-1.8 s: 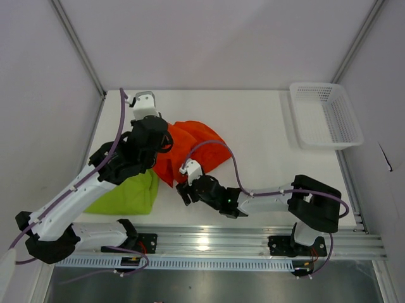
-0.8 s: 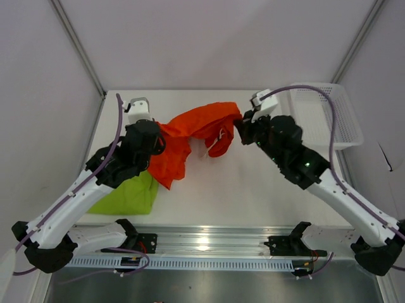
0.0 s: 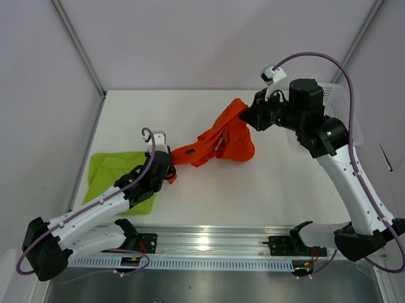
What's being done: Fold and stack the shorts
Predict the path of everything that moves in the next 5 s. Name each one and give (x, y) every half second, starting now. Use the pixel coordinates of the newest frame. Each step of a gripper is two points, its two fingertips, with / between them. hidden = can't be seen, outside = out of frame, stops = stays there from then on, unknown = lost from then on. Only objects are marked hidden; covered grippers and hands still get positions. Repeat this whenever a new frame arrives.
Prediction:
orange shorts: (220, 140) (222, 139) (223, 138) (218, 138) (209, 139) (197, 151) (189, 155) (186, 151) (193, 161) (211, 162) (217, 145)
robot's left gripper: (165, 157)/(171, 157) (173, 153)/(181, 152) (173, 164)/(176, 164) (169, 156)/(169, 156) (123, 113)/(123, 113) (139, 76)/(139, 76) (142, 86)/(142, 86) (94, 103)/(94, 103) (163, 74)/(163, 74) (179, 113)/(179, 113) (169, 85)/(188, 80)
robot's right gripper: (241, 115)/(241, 115) (238, 115)/(238, 115) (242, 109)/(242, 109) (249, 107)/(249, 107) (280, 127)/(280, 127) (256, 110)/(256, 110) (248, 116)/(248, 116) (270, 159)/(270, 159) (257, 124)/(257, 124) (260, 132)/(260, 132) (275, 97)/(288, 102)

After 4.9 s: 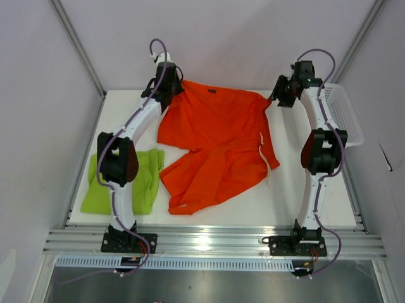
orange shorts: (217, 144) (217, 147) (217, 149) (216, 150) (215, 150) (217, 151) (225, 153) stops
robot's left gripper: (175, 86)/(180, 85) (166, 96)/(186, 92) (168, 127)/(190, 124) (168, 161)/(189, 161) (166, 178)/(188, 179) (162, 184)/(183, 182) (174, 179)/(191, 175) (178, 179)/(193, 174) (175, 185)/(188, 179) (174, 179)/(181, 175) (177, 175)/(178, 174)
robot's right gripper: (269, 101)/(278, 105) (271, 117)/(281, 120) (275, 154)/(287, 162) (272, 151)/(280, 159) (270, 152)/(276, 159) (275, 156)/(275, 156) (287, 163)/(287, 163) stops

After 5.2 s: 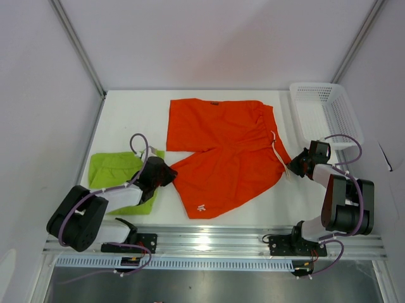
orange shorts: (226, 153) (225, 152) (225, 152) (225, 152) (225, 152) (225, 152) (229, 155) (233, 158) stops
robot's left gripper: (175, 172)/(176, 172) (166, 161)/(168, 160) (161, 164)/(176, 158) (186, 200)/(201, 208) (193, 206)/(203, 214) (202, 212)/(202, 212) (213, 210)/(213, 210) (205, 219)/(216, 235) (210, 224)/(218, 238) (213, 227)/(214, 228) (218, 225)/(218, 225)
robot's right gripper: (288, 165)/(288, 165) (288, 165)/(288, 165) (288, 166)/(288, 166) (288, 165)/(288, 165) (288, 165)/(288, 165) (288, 165)/(288, 165) (295, 162)/(295, 162) (300, 164)/(300, 164) (298, 166)/(298, 166) (298, 167)/(298, 167) (300, 169)/(300, 169)

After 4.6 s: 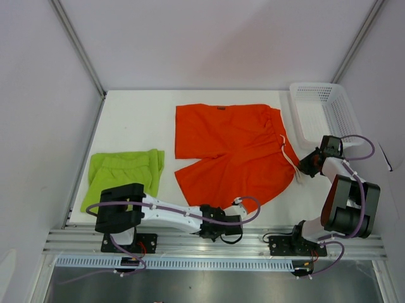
orange shorts: (234, 159) (237, 158) (234, 144) (230, 135) (230, 126) (229, 123) (228, 124) (228, 124) (228, 124) (226, 138) (224, 157)
robot's left gripper: (212, 227)/(212, 227) (215, 211)/(215, 211) (184, 153)/(184, 153) (176, 122)/(176, 122) (182, 96)/(182, 96) (180, 94)/(180, 94) (163, 86)/(183, 87) (158, 97)/(180, 97) (162, 114)/(182, 113) (159, 112)/(180, 111) (158, 119)/(179, 117)
robot's right gripper: (298, 167)/(298, 167) (300, 171)/(300, 171) (307, 142)/(307, 142) (293, 126)/(293, 126) (291, 111)/(291, 111) (285, 95)/(285, 97) (277, 71)/(281, 86) (262, 95)/(272, 106) (248, 127)/(260, 133) (240, 157)/(252, 159) (238, 160)/(254, 162)

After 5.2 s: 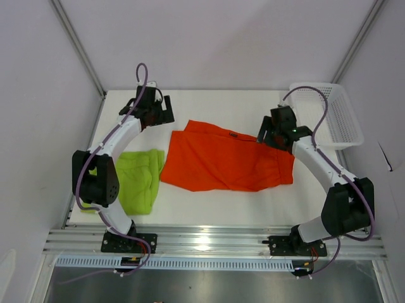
orange shorts: (223, 158) (223, 158) (223, 158) (222, 157) (221, 156) (221, 156) (222, 157) (226, 157) (231, 154) (234, 154) (235, 156)
robot's left gripper: (153, 122)/(172, 119) (160, 125)/(177, 120) (160, 125)/(177, 120) (161, 125)/(177, 120) (167, 126)/(179, 123) (173, 131)/(180, 128) (179, 132)/(179, 132) (181, 119)/(181, 119) (193, 107)/(193, 107) (198, 118)/(204, 116) (194, 116)/(207, 111)
robot's right gripper: (259, 141)/(275, 145) (279, 144)/(292, 149) (275, 150)/(287, 154) (278, 147)/(284, 149) (281, 147)/(284, 149) (282, 147)/(284, 148) (283, 147)/(284, 148) (291, 146)/(291, 147) (299, 148)/(299, 148) (302, 156)/(305, 159) (303, 161)/(312, 169)

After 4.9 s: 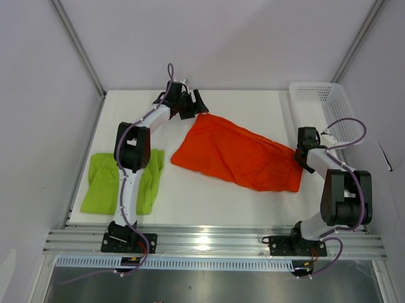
orange shorts: (235, 156) (230, 155) (220, 155) (216, 155) (216, 155) (216, 154) stops
robot's left gripper: (196, 116)/(208, 111) (188, 111)/(202, 108) (183, 113)/(198, 110) (189, 114)/(205, 113) (192, 119)/(208, 119) (213, 133)/(229, 136) (234, 162)/(248, 167) (240, 165)/(254, 170) stops
robot's right gripper: (304, 161)/(312, 168) (294, 161)/(303, 168) (278, 158)/(295, 169) (265, 156)/(283, 165) (266, 165)/(277, 169) (264, 163)/(282, 171) (269, 161)/(281, 172) (267, 156)/(276, 168) (269, 158)/(278, 169) (267, 154)/(280, 165) (262, 157)/(273, 167)

